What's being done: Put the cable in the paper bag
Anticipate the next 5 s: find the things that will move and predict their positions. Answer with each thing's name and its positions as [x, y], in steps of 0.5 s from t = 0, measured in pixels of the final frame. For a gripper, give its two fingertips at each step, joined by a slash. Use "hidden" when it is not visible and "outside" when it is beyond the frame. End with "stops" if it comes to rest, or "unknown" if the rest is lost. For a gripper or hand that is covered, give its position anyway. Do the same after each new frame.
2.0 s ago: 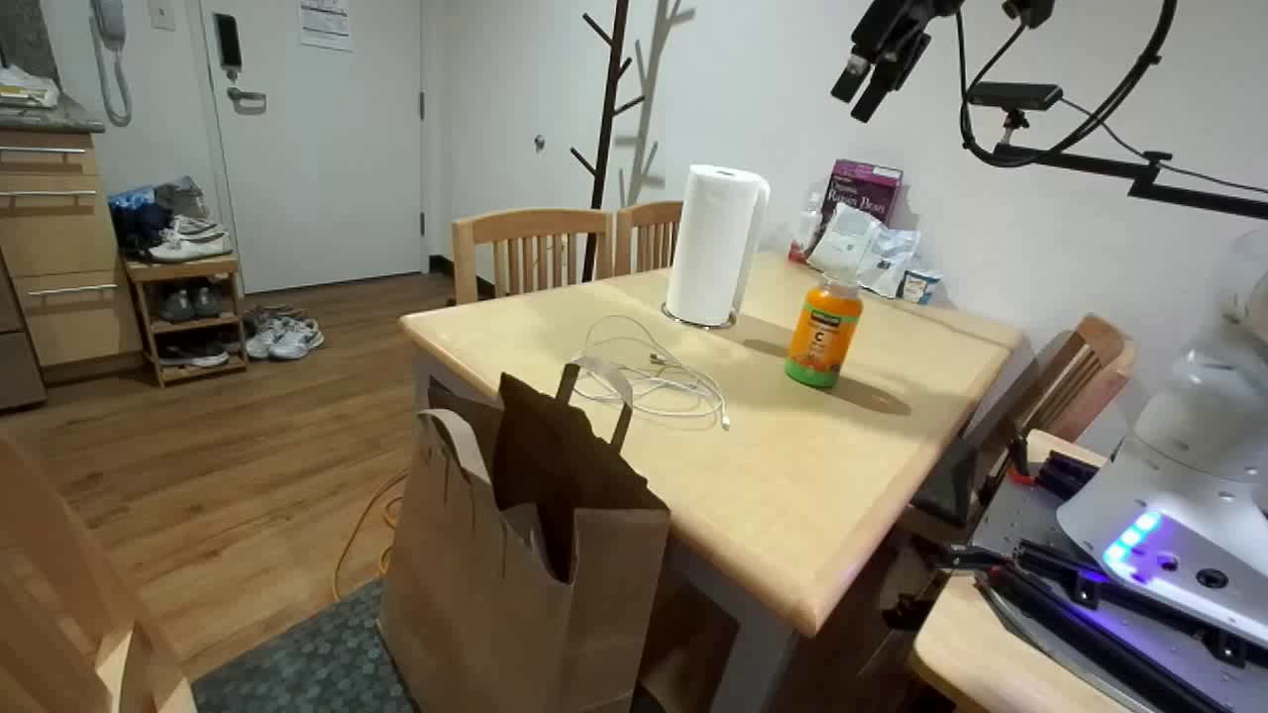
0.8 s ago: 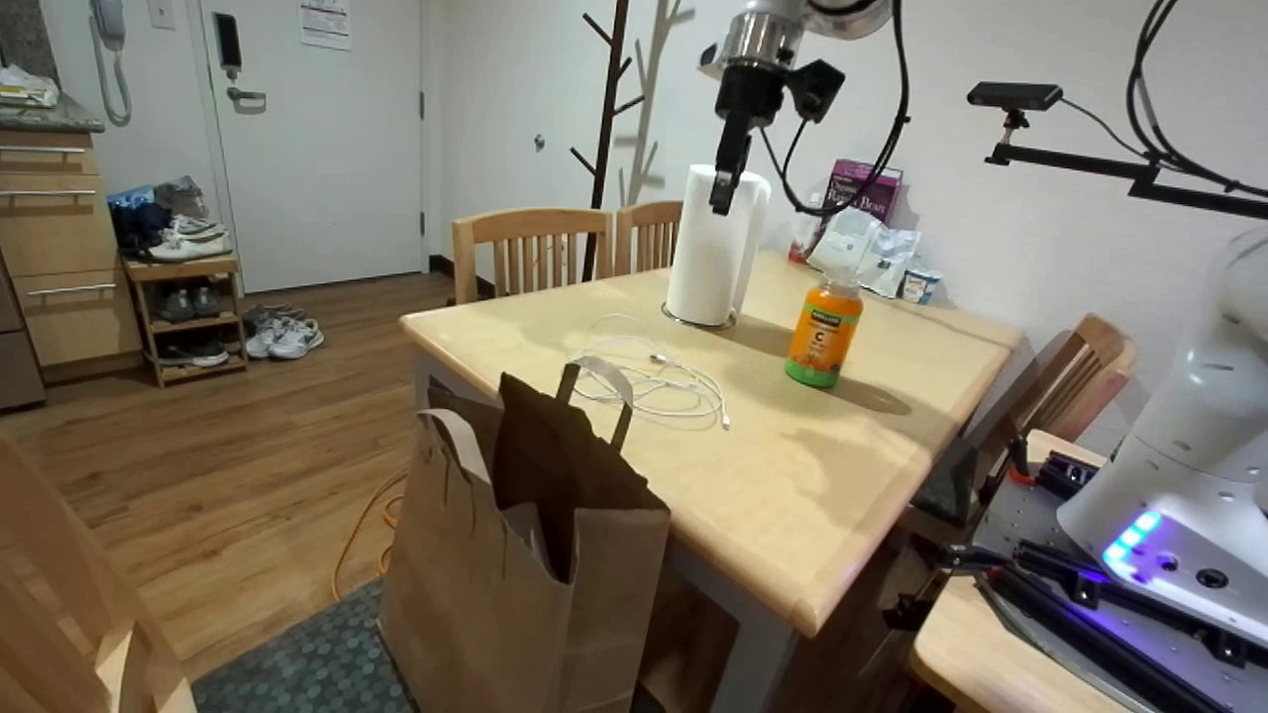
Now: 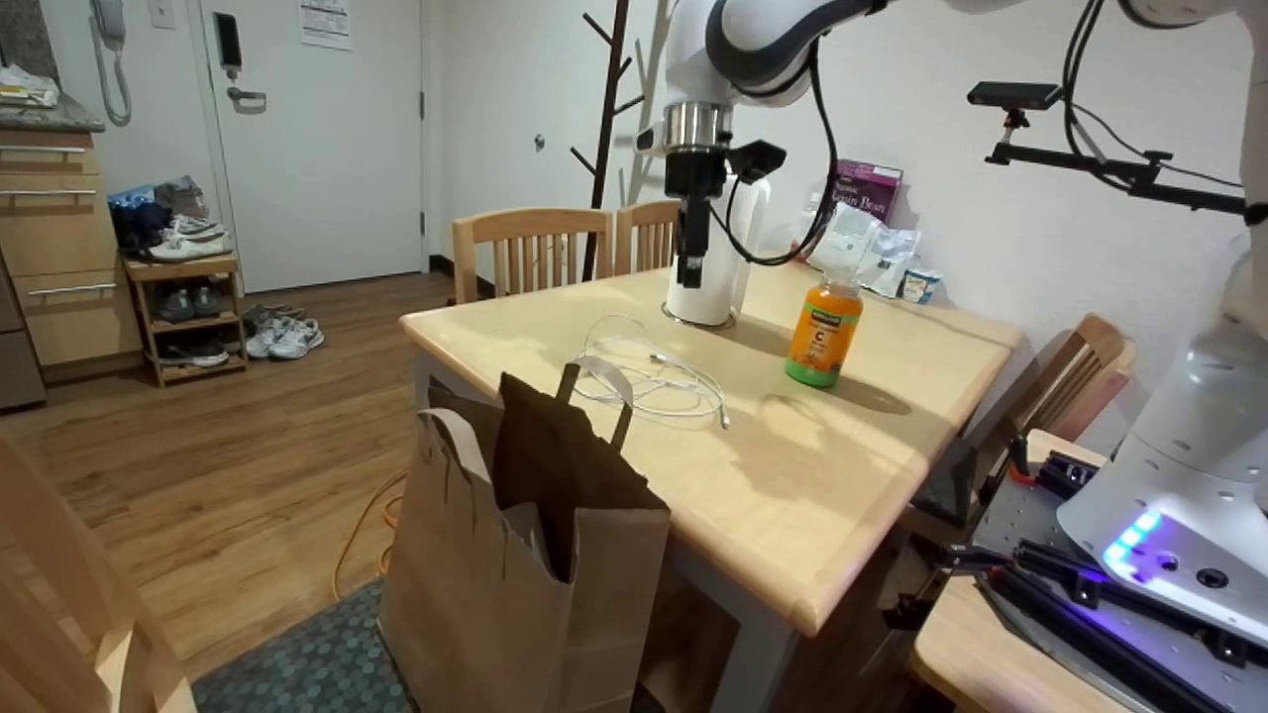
white cable: [648, 382] [648, 382] [648, 382] [648, 382] [648, 382] [659, 385] [670, 388] [682, 394] [696, 414] [701, 424] [701, 428]
gripper: [686, 283]/[691, 288] [659, 332]/[674, 353] [637, 310]/[651, 340] [638, 312]/[649, 342] [629, 355]/[641, 377] [629, 364]/[634, 373] [647, 351]/[648, 351] [690, 346]/[690, 346] [712, 375]/[712, 375] [719, 414]/[720, 414] [723, 422]/[733, 425]

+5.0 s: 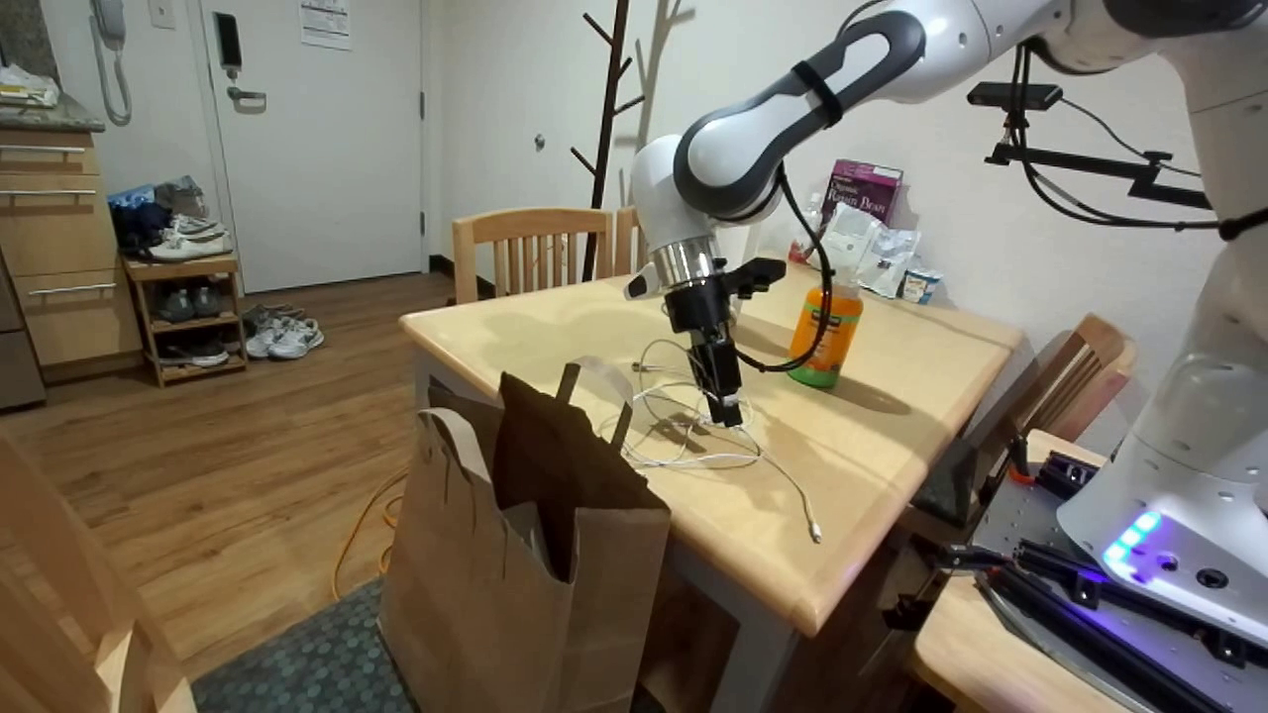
white cable: [701, 428] [695, 426] [688, 430] [688, 431] [691, 435] [702, 444] [688, 432] [650, 387] [633, 364] [623, 346] [629, 363]
gripper: [723, 422]/[733, 425] [709, 415]/[723, 423] [703, 421]/[717, 433] [703, 427]/[714, 439] [706, 435]/[712, 442] [707, 437]/[708, 438] [692, 420]/[692, 421] [657, 321]/[657, 322] [637, 260]/[637, 260] [619, 222]/[620, 223] [640, 254]/[641, 255]

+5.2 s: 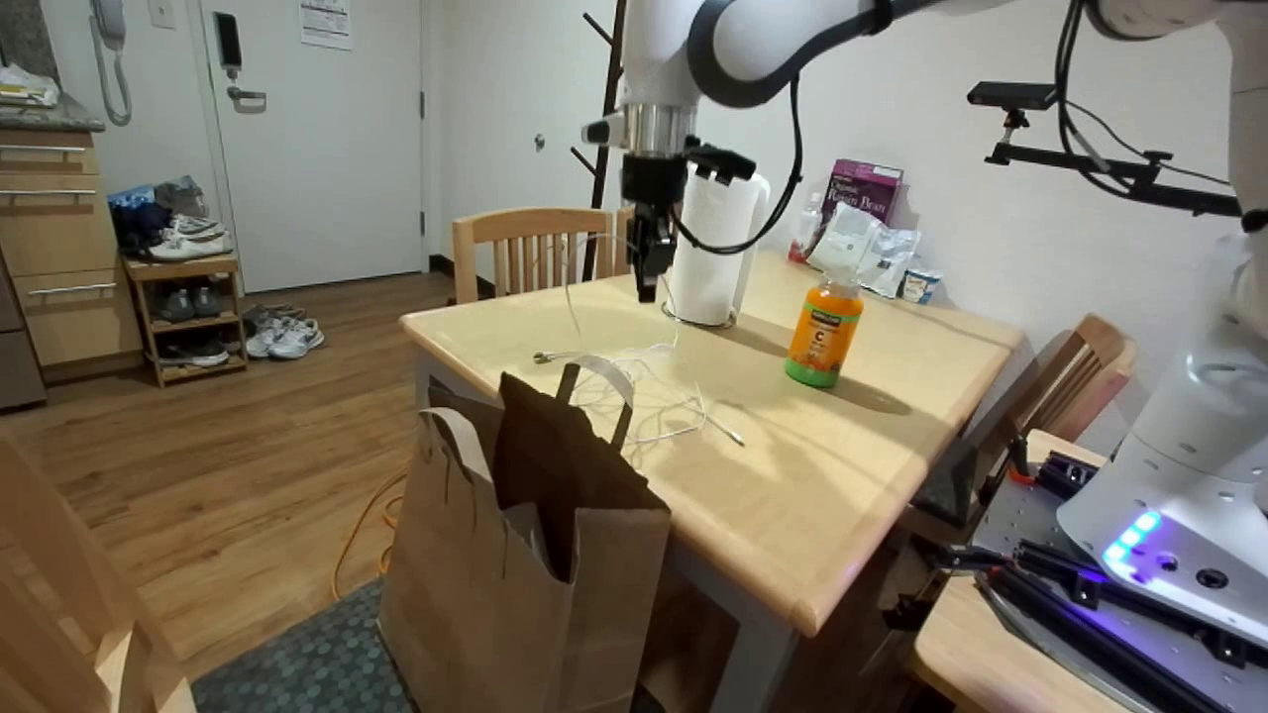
white cable: [632, 370] [640, 393] [639, 395] [636, 392] [635, 392] [634, 394] [633, 395] [630, 392] [627, 386] [615, 353] [589, 264]
gripper: [645, 300]/[646, 301] [645, 391]/[654, 399] [641, 388]/[659, 403] [631, 372]/[652, 394] [627, 360]/[645, 388] [626, 373]/[644, 401] [623, 383]/[636, 404] [625, 389]/[628, 396] [626, 392]/[626, 393] [621, 357]/[621, 358] [606, 243]/[606, 244]

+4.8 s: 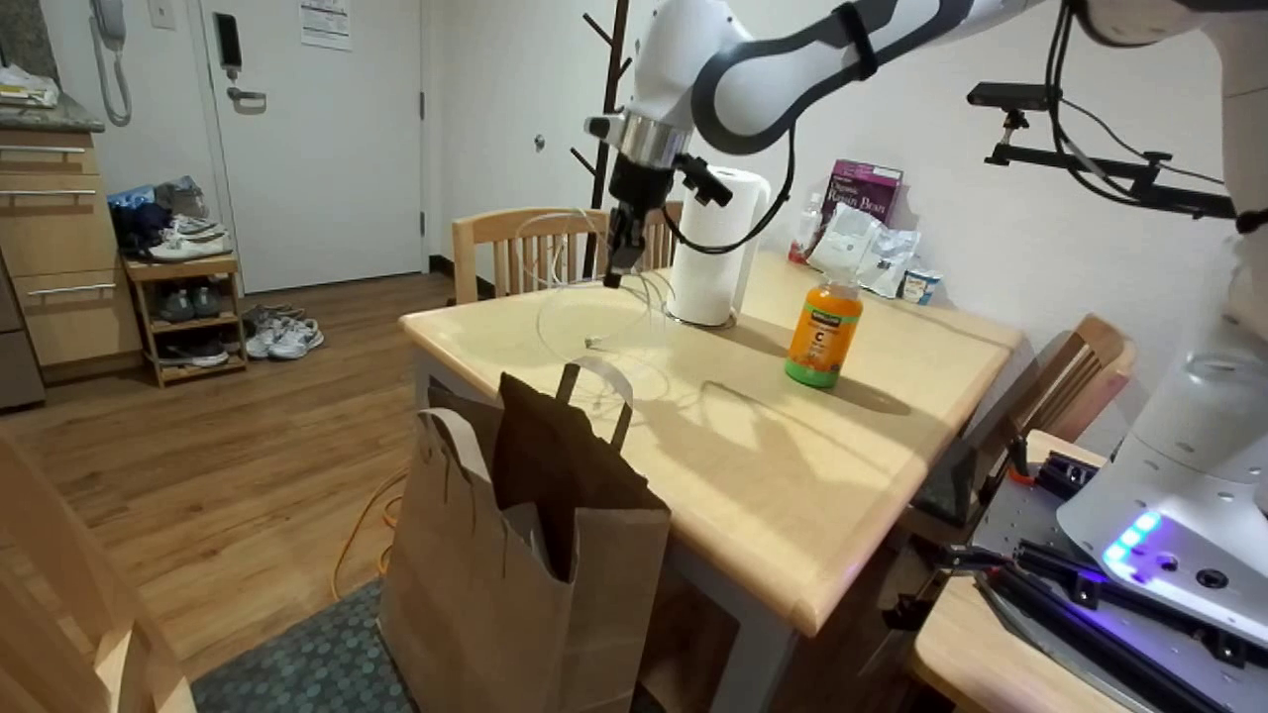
white cable: [596, 303] [577, 208] [563, 156] [545, 111] [525, 65] [510, 57] [513, 51] [587, 65] [612, 87] [600, 124] [580, 167]
gripper: [610, 285]/[610, 286] [596, 194]/[596, 195] [584, 123]/[584, 125] [560, 40]/[560, 42] outside outside outside outside outside [615, 71]/[615, 71] [596, 105]/[596, 104]

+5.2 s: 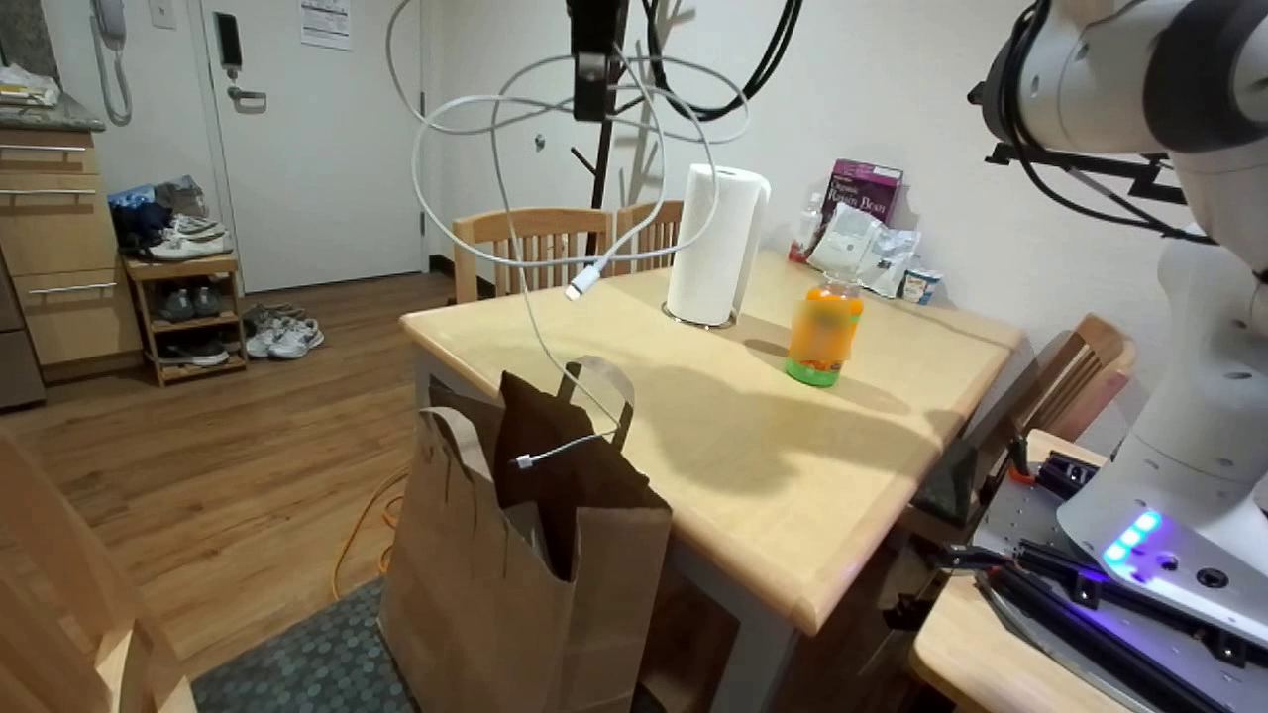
white cable: [573, 184] [547, 189] [531, 173] [541, 207] [537, 279] [521, 333] [516, 384] [519, 423] [535, 391] [539, 401] [542, 418]
gripper: [589, 122]/[589, 122] [568, 132]/[568, 132] [561, 113]/[562, 112] [561, 165]/[561, 164] [560, 239]/[560, 239] [545, 296]/[546, 297] [542, 346]/[543, 347] [544, 402]/[545, 403] [553, 370]/[554, 371] [541, 343]/[543, 344] [535, 388]/[537, 389]

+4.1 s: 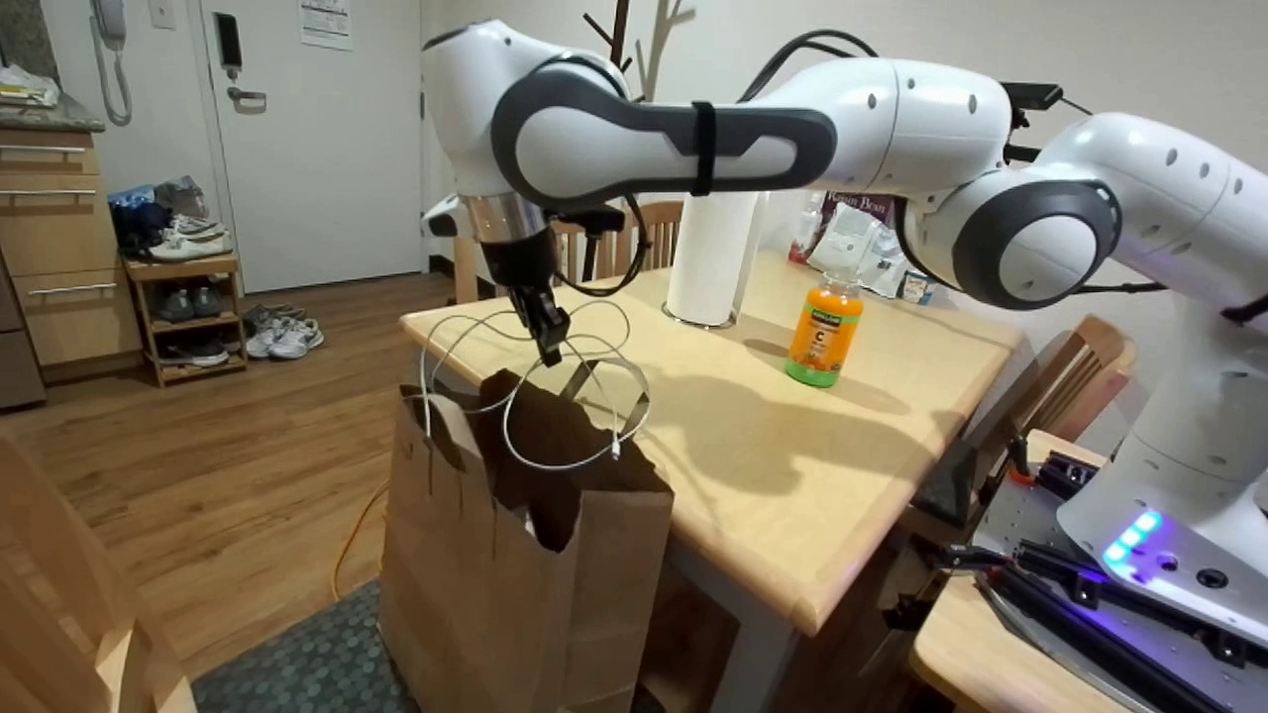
white cable: [537, 386] [540, 403] [542, 420] [546, 436] [557, 442] [557, 444] [553, 444] [546, 456] [540, 468] [545, 475] [543, 504]
gripper: [552, 360]/[553, 362] [540, 348]/[541, 349] [538, 394]/[540, 395] [574, 418]/[576, 418] [582, 427]/[584, 428] [578, 432]/[581, 432] [572, 430]/[574, 430] [577, 466]/[580, 466] [566, 483]/[571, 483] [541, 466]/[576, 466] [516, 414]/[569, 423]

